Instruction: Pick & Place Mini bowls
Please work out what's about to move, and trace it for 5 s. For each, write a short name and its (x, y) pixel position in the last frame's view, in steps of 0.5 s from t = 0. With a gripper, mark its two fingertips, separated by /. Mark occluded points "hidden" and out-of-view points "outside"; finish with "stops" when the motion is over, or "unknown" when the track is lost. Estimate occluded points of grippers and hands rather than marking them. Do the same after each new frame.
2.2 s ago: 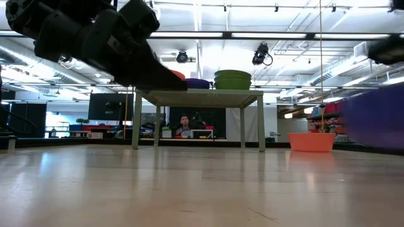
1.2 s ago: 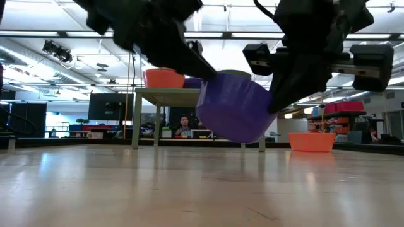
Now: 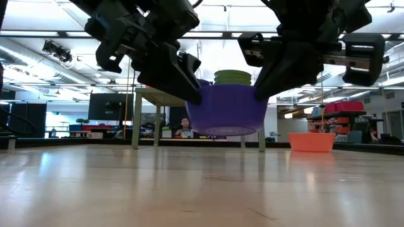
purple mini bowl: (227, 110) (216, 98) (207, 79) (200, 46) (192, 66) (193, 74) (194, 77) (195, 80) (197, 83) stops
robot's left gripper: (207, 102)/(202, 102) (200, 101)/(200, 101) (200, 57)/(200, 57) (202, 42)/(202, 42) (198, 60)/(198, 60) (198, 68)/(198, 67) (196, 70)/(197, 69) (199, 68)/(201, 65) (201, 70)/(202, 69) (191, 53)/(191, 51) (205, 29)/(204, 29)
robot's right gripper: (256, 94)/(256, 94) (237, 56)/(228, 54) (316, 56)/(291, 63) (298, 90)/(286, 92) (295, 92)/(286, 92) (292, 94)/(285, 95) (292, 95)/(285, 95) (293, 96)/(286, 97) (294, 99)/(286, 99) (293, 108)/(287, 108) (311, 119)/(306, 118)

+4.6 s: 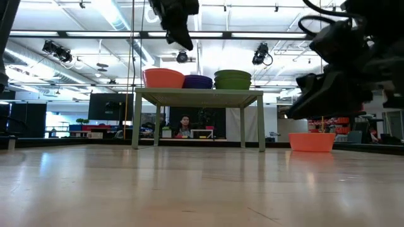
orange mini bowl: (311, 142) (311, 142) (311, 142) (311, 142) (311, 142) (307, 132) (301, 114) (295, 97) (288, 94) (281, 90) (270, 84)
robot's left gripper: (192, 49)/(192, 47) (211, 35)/(211, 34) (209, 57)/(208, 56) (204, 80)/(203, 79) (202, 84)/(201, 83) (202, 84)/(201, 83) (201, 85)/(201, 84) (214, 55)/(213, 53) (245, 49)/(237, 36) (245, 71)/(238, 65) (236, 62)/(236, 62)
robot's right gripper: (293, 115)/(288, 114) (320, 122)/(315, 121) (317, 120)/(317, 119) (307, 126)/(310, 124) (300, 136)/(303, 132) (302, 138)/(303, 137) (304, 138)/(304, 138) (319, 76)/(318, 76) (316, 56)/(316, 56) (316, 58)/(316, 59) (313, 52)/(313, 52)

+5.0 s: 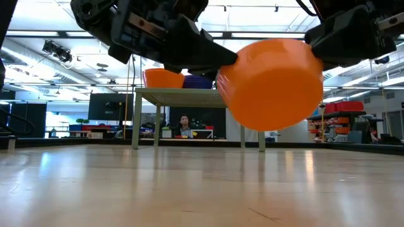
orange mini bowl: (270, 84) (254, 90) (204, 61) (177, 62) (165, 68) (163, 70) (163, 71) (163, 71) (163, 71) (163, 73) (162, 77)
robot's left gripper: (236, 62)/(236, 62) (229, 64)/(229, 64) (197, 45)/(197, 45) (177, 48)/(178, 48) (170, 61)/(170, 60) (170, 62)/(170, 62) (170, 62)/(171, 62) (172, 56)/(173, 55) (176, 57)/(176, 57) (178, 61)/(178, 61) (176, 53)/(177, 53)
robot's right gripper: (313, 52)/(313, 52) (295, 6)/(279, 15) (309, 54)/(294, 62) (286, 98)/(276, 100) (285, 99)/(275, 101) (285, 99)/(275, 101) (285, 99)/(275, 101) (285, 99)/(275, 102) (286, 101)/(276, 103) stops

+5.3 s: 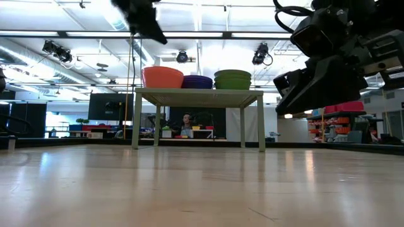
robot's left gripper: (167, 42)/(167, 41) (135, 25)/(135, 25) (100, 15)/(99, 14) (96, 33)/(96, 33) (95, 54)/(93, 53) stops
robot's right gripper: (291, 109)/(280, 111) (289, 106)/(279, 108) (286, 106)/(277, 108) (284, 107)/(274, 109) (279, 99)/(271, 101) (298, 43)/(293, 48) (326, 28)/(326, 29) (333, 38)/(333, 38) (326, 51)/(326, 51) stops

